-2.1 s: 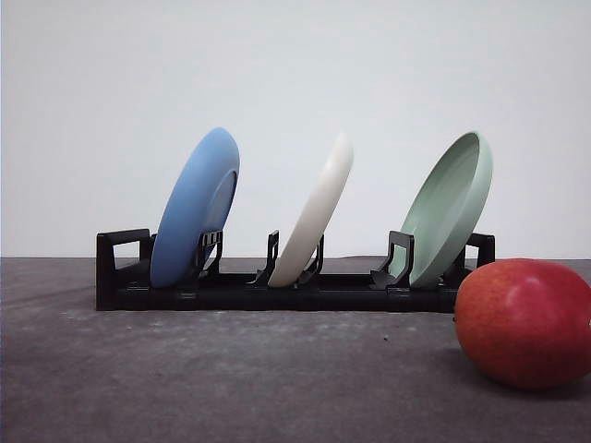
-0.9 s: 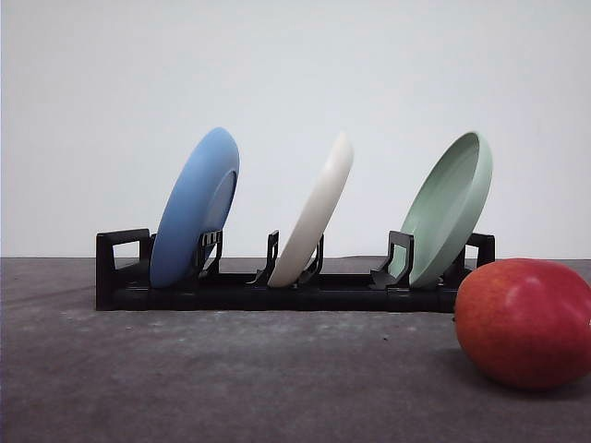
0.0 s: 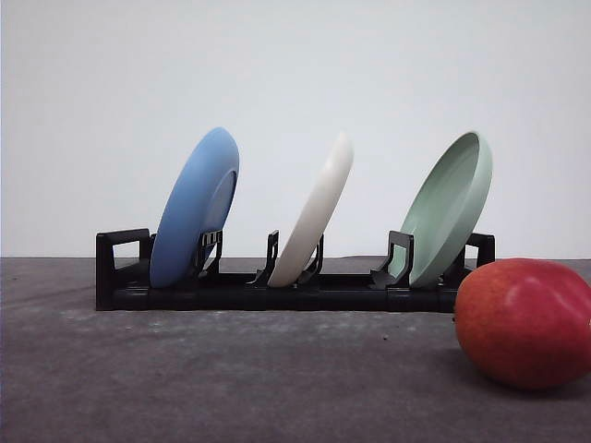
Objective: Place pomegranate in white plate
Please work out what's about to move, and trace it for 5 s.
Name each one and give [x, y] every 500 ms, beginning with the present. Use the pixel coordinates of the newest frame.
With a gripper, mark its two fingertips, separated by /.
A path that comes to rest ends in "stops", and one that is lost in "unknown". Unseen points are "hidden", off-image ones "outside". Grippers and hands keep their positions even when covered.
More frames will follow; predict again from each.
white plate: [312, 209] [312, 209] [312, 209] [312, 209] [312, 209] [312, 209] [311, 209] [307, 209] [307, 185] [310, 141] [296, 111]
robot's left gripper: outside [37, 76]/[53, 67] [91, 45]/[116, 24] [237, 59]/[266, 45] [310, 143]/[344, 142] [325, 202]/[357, 205] [331, 200]/[345, 201] [340, 200]/[344, 201] [340, 156]/[341, 156] [346, 92]/[347, 91] [330, 17]/[331, 16]

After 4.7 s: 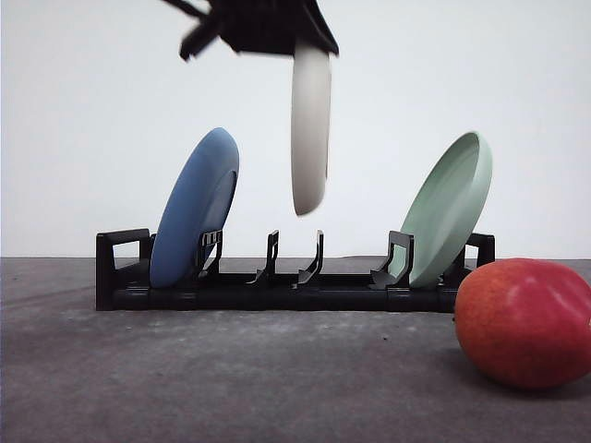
white plate: [311, 122] [287, 103] [251, 138] [266, 256] [274, 320] [274, 346] [273, 360] stops
robot's left gripper: [338, 53]/[339, 52] [312, 10]/[313, 9] [278, 92]/[279, 92] [288, 280]/[288, 281] [279, 346]/[277, 363] [277, 340]/[273, 388] [250, 269]/[264, 286] [152, 161]/[180, 139] [32, 101]/[68, 84] outside/[16, 101] outside/[13, 102]
robot's right gripper: outside outside outside outside outside outside outside outside outside [583, 108]/outside [490, 207]/[556, 224]

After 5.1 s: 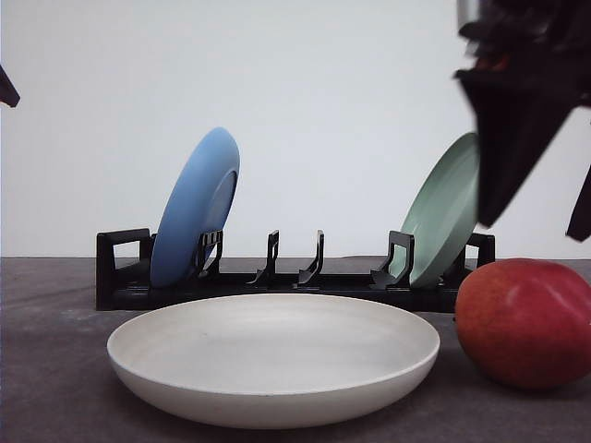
red pomegranate: [526, 323] [527, 324] [528, 324] [420, 303] [312, 281] [289, 297] [276, 308] [272, 309] stops
robot's left gripper: outside/[13, 103] outside/[14, 102] outside/[14, 102] outside/[14, 102] outside/[14, 102] outside/[14, 102] outside/[14, 102] outside/[14, 102] outside/[14, 102] outside/[7, 111] outside
robot's right gripper: [471, 229]/[557, 249] [447, 289]/[532, 301] [470, 344]/[533, 349] [317, 225]/[367, 251] [240, 274]/[289, 287] [231, 292]/[282, 303] [217, 309]/[289, 322] [236, 160]/[297, 188] [411, 150]/[464, 176] [502, 177]/[562, 204] [535, 189]/[536, 189]

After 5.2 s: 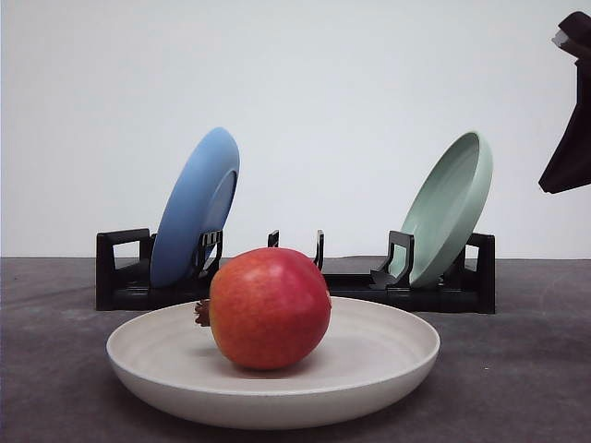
robot's right gripper: [535, 189]/[536, 189] [535, 189]/[536, 189] [535, 189]/[536, 190] [534, 187]/[535, 188] [534, 187]/[535, 187] [554, 165]/[556, 165] outside outside stops

